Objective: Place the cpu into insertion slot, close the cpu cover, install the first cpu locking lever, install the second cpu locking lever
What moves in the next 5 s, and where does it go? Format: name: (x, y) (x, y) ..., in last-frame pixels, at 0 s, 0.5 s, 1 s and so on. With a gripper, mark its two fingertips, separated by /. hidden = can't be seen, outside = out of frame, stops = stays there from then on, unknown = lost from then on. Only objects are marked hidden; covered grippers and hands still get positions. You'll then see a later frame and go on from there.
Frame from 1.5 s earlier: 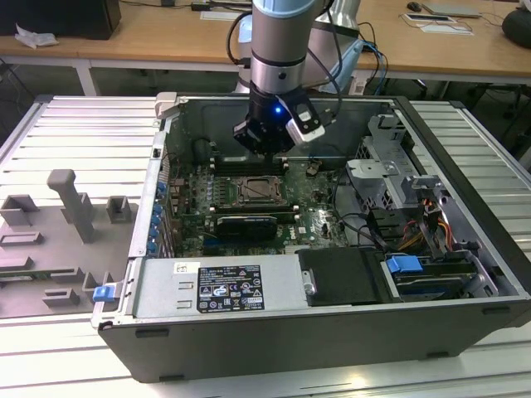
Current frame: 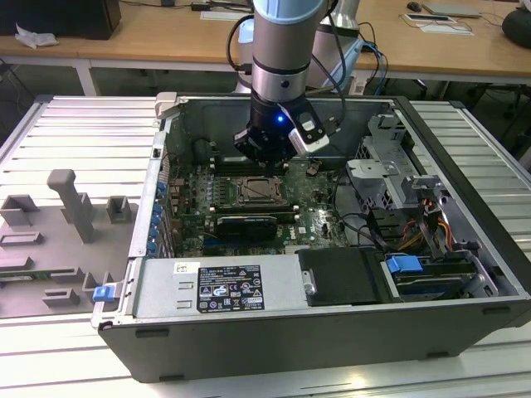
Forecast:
gripper: (270, 186)/(269, 186) (270, 189)/(270, 189) (271, 188)/(270, 188) (272, 194)/(271, 194) (272, 199)/(272, 199) (274, 205)/(273, 205) (269, 207)/(268, 207) (255, 211)/(255, 211) (249, 215)/(248, 215) (245, 218)/(245, 218) (243, 217)/(242, 217)

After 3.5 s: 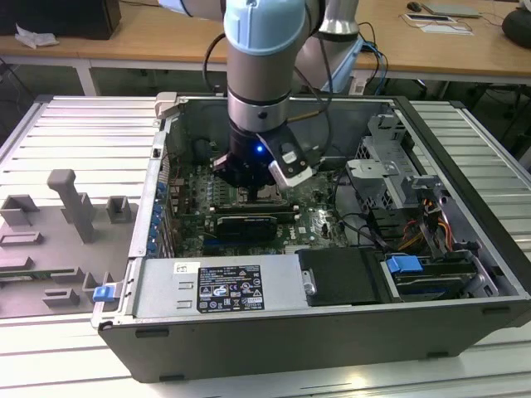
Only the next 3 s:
gripper: (255, 211)/(255, 211) (249, 215)/(248, 215) (245, 218)/(245, 218) (243, 217)/(242, 217) (240, 217)/(239, 217) stops

